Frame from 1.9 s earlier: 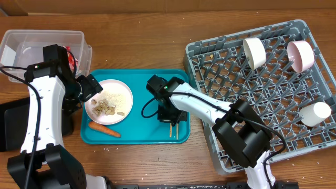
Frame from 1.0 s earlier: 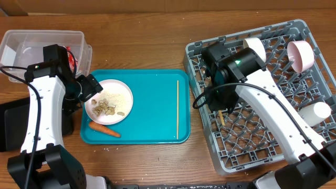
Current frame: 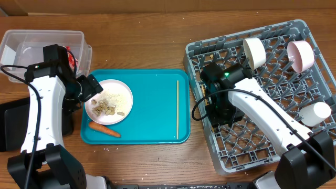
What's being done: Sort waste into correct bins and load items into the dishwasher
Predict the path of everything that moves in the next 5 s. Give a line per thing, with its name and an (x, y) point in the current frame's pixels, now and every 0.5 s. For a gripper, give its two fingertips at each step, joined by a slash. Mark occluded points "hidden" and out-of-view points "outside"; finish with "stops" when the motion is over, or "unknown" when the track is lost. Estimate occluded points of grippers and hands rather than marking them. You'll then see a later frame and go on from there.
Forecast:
wooden chopstick: (177, 110) (177, 110) (177, 110) (178, 110) (179, 109) (187, 108) (221, 101) (222, 118) (214, 120) (213, 118) (213, 118)
robot's right gripper: (216, 128)/(228, 124) (183, 97)/(199, 91) (172, 108)/(186, 104) (172, 112)/(185, 109) (179, 111)/(179, 111) (177, 101)/(177, 101) (226, 93)/(226, 93) (220, 119)/(220, 119) (216, 97)/(227, 95) (274, 37)/(286, 40) (253, 43)/(264, 44)

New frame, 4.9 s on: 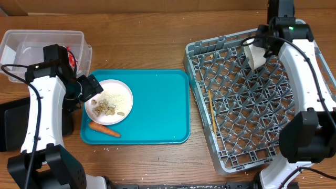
white bowl: (255, 53) (242, 59) (241, 59) (242, 58) (242, 58) (245, 60) (245, 60) (245, 60) (245, 60) (245, 60) hidden
pink bowl: hidden hidden hidden (301, 56) (301, 56) (301, 56) (301, 56) (301, 56) (279, 58) stops
robot's right gripper: (261, 41)/(271, 43) (234, 60)/(247, 60) (261, 43)/(278, 46) (221, 49)/(234, 48) (210, 60)/(225, 58) (233, 64)/(250, 65) (280, 40)/(303, 49) (314, 35)/(335, 48) (276, 48)/(293, 56) (278, 41)/(296, 48) (222, 58)/(242, 57)

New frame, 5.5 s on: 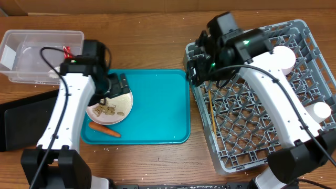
robot's left gripper: (102, 99)/(127, 90) (117, 93)/(140, 85) (123, 94)/(145, 86) (129, 90)/(149, 82) (131, 95)/(149, 86) (133, 99)/(141, 95) (135, 97)/(136, 96) (135, 97)/(135, 96) (129, 105)/(138, 103) (128, 99)/(137, 98) (133, 96)/(142, 94)
robot's right gripper: (188, 84)/(209, 79) (209, 105)/(231, 102) (253, 91)/(277, 96) (257, 89)/(281, 95) stops

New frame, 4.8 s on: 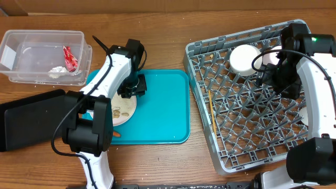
pale pink plate: (112, 103) (115, 103) (116, 103) (116, 103) (116, 103) (117, 103) (119, 102) stops
robot's left gripper: (130, 97)/(139, 96) (138, 97)/(146, 95) (134, 101)/(143, 98) (135, 100)/(143, 98) (136, 100)/(143, 98) (137, 95)/(145, 93) (141, 94)/(149, 92) (141, 97)/(149, 95) (137, 96)/(143, 95) (138, 95)/(143, 95) (141, 97)/(145, 97)

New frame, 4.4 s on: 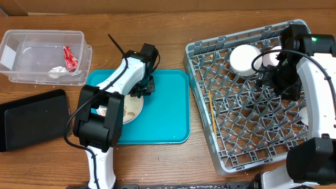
pale pink plate: (120, 102) (118, 101) (116, 99) (111, 98) (105, 97) (85, 98) (59, 101) (46, 104) (46, 102) (45, 98) (40, 97)
rice and peanut scraps: (120, 104) (119, 104) (117, 103) (113, 103) (107, 102) (89, 102) (62, 105) (48, 111) (47, 117) (50, 120) (50, 121)
robot's left gripper: (137, 95)/(143, 95) (140, 97)/(145, 96) (141, 98)/(142, 98) (133, 106)/(133, 106) (129, 99)/(129, 99) (116, 94)/(117, 94) (80, 91)/(80, 91) (69, 90)/(69, 90) (54, 88)/(55, 88) (45, 87)/(45, 87) (36, 86)/(36, 86)

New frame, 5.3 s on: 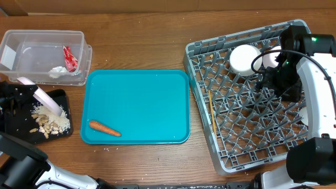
pale pink plate: (40, 97) (47, 99) (97, 77) (138, 89) (146, 93) (146, 94) (146, 94) (146, 94) (146, 94) (147, 96) (148, 99)
robot's left gripper: (37, 86)/(37, 86) (43, 88)/(43, 88) (105, 72)/(105, 72) (166, 90)/(166, 90) (159, 96)/(171, 99) (126, 78)/(142, 77) (70, 89)/(90, 77) (65, 90)/(86, 77) stops
robot's right gripper: (257, 94)/(281, 101) (257, 94)/(281, 100) (257, 94)/(281, 100) (257, 94)/(281, 101) (257, 94)/(281, 101) (253, 88)/(281, 96) (190, 53)/(216, 48) (152, 87)/(174, 81) (159, 98)/(174, 96) (168, 102)/(171, 102) (181, 82)/(181, 82)

